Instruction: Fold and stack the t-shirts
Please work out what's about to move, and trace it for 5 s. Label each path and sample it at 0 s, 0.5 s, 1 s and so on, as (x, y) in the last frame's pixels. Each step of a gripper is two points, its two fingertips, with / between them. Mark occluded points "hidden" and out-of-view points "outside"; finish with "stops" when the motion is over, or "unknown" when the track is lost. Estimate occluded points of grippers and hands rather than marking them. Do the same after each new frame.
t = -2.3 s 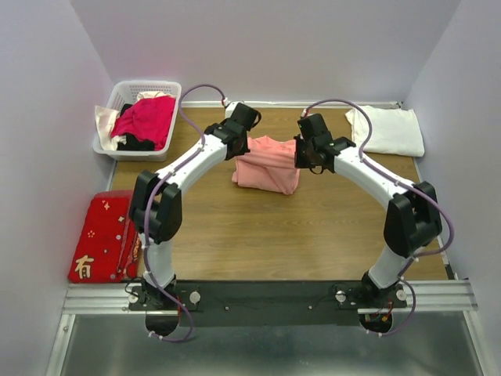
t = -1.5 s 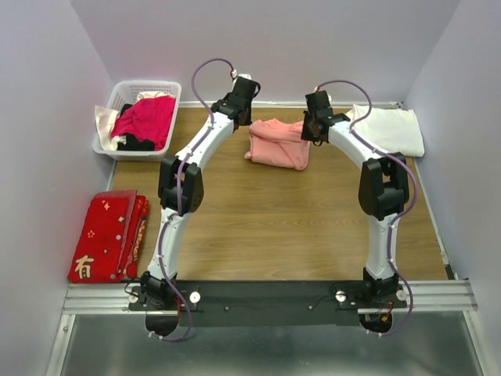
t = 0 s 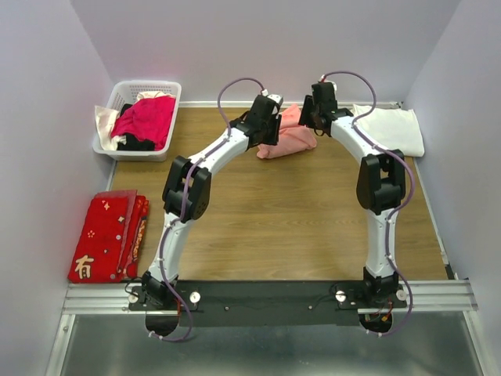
pink t-shirt: (287, 135) (285, 136) (282, 147) (280, 164) (267, 180) (262, 182) (262, 182) (262, 182) (263, 180) (264, 177) (265, 174)
robot's left gripper: (270, 139)/(277, 140) (265, 149)/(272, 150) (258, 156)/(265, 157) (250, 183)/(257, 184) (238, 198)/(245, 199) (235, 183)/(241, 183) (223, 178)/(229, 178) (222, 175)/(228, 174) (225, 170)/(230, 170) (226, 160)/(230, 160) (237, 158)/(241, 158)
robot's right gripper: (301, 121)/(313, 124) (295, 139)/(304, 141) (297, 147)/(305, 149) (307, 177)/(312, 179) (317, 184)/(323, 185) (302, 174)/(311, 176) (290, 167)/(300, 169) (284, 167)/(292, 168) (283, 166)/(283, 166) (284, 152)/(284, 152) (281, 146)/(281, 146)

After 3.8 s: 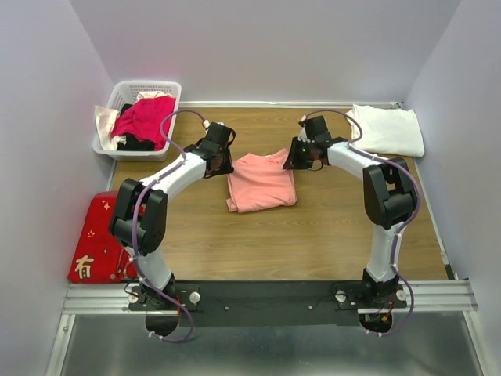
pink t-shirt: (262, 182) (263, 178) (264, 175) (267, 168) (268, 161) (264, 153) (260, 150) (260, 150) (261, 149) stops
robot's left gripper: (223, 171)/(230, 170) (225, 166)/(229, 165) (231, 159)/(234, 158) (243, 165)/(246, 165) (242, 162)/(245, 162) (238, 152)/(241, 152) (236, 148)/(239, 148) (251, 160)/(254, 160) (248, 172)/(252, 172) (239, 165)/(243, 165) (239, 165)/(242, 165)
robot's right gripper: (284, 168)/(284, 168) (284, 159)/(284, 159) (283, 150)/(283, 150) (280, 142)/(280, 142) (278, 141)/(278, 141) (281, 130)/(292, 132) (284, 150)/(293, 151) (286, 165)/(290, 166) (285, 167)/(288, 167) (285, 164)/(287, 164) (278, 167)/(283, 167)

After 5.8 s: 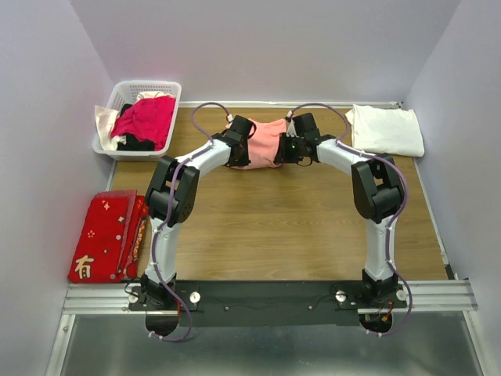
pink t-shirt: (260, 143) (261, 144) (268, 149) (274, 153) (276, 154) (277, 154) (278, 154) (279, 156) (274, 160) stops
robot's left gripper: (239, 165)/(243, 164) (239, 164)/(243, 164) (237, 169)/(241, 168) (232, 175)/(235, 174) (242, 150)/(246, 150) (250, 158)/(254, 158) (249, 164)/(252, 164) (250, 172)/(253, 172) (248, 169)/(252, 169) (251, 147)/(255, 147) (246, 145)/(249, 145)
robot's right gripper: (274, 162)/(277, 162) (278, 165)/(278, 165) (287, 168)/(287, 168) (296, 180)/(299, 180) (294, 161)/(300, 161) (291, 148)/(296, 149) (298, 146)/(302, 147) (298, 139)/(301, 140) (304, 130)/(307, 131) (299, 149)/(303, 150) (285, 168)/(289, 169)

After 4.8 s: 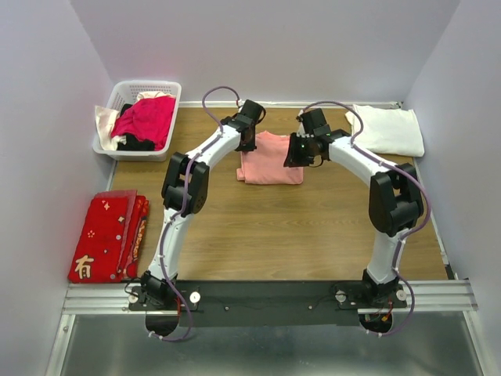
robot's left gripper: (244, 150)/(247, 150) (245, 144)/(248, 144) (242, 144)/(245, 144) (238, 142)/(241, 143) (238, 142)/(241, 142) (246, 172)/(249, 172) (241, 179)/(245, 179) stops
robot's right gripper: (285, 165)/(289, 165) (287, 177)/(289, 177) (288, 183)/(290, 183) (291, 182)/(292, 182) (286, 143)/(291, 144) (292, 141)/(296, 142) (295, 140)/(300, 141) (297, 138)/(301, 140) (295, 134)/(300, 135) (288, 139)/(292, 140) (288, 146)/(291, 147)

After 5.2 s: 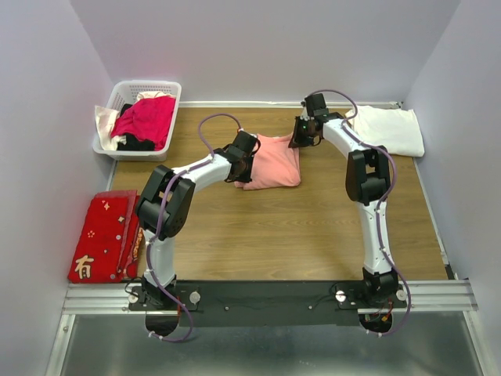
pink t-shirt: (271, 162) (271, 162) (275, 158) (281, 155) (282, 156) (277, 158) (275, 158) (275, 158) (270, 160) (267, 160) (298, 142)
robot's left gripper: (243, 179)/(247, 180) (243, 180)/(247, 180) (246, 178)/(250, 179) (250, 175)/(255, 176) (252, 172)/(256, 173) (244, 165)/(249, 165) (220, 148)/(224, 148) (218, 153)/(223, 153) stops
robot's right gripper: (289, 147)/(289, 147) (292, 143)/(292, 143) (296, 131)/(296, 131) (305, 139)/(305, 139) (303, 140)/(307, 141) (299, 129)/(315, 133) (290, 147)/(306, 152) (289, 151)/(303, 156) (285, 155)/(292, 159) (288, 162)/(288, 162) (314, 132)/(314, 132)

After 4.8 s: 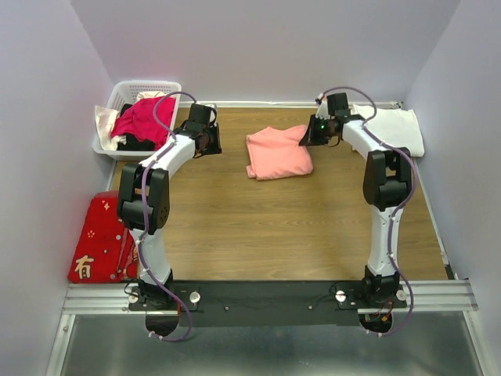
pink t-shirt: (279, 153) (334, 122) (362, 120) (379, 117) (389, 120) (392, 122) (393, 125) (393, 124) (395, 124) (396, 123) (393, 131)
robot's right gripper: (301, 144)/(301, 144) (353, 109)/(353, 109) (388, 117)/(388, 117) (408, 114)/(408, 114) (421, 115)/(421, 115) (400, 106)/(412, 112) (359, 104)/(371, 108) (362, 118)/(370, 120) (369, 127)/(369, 127) (380, 123)/(380, 123) (375, 142)/(381, 143)

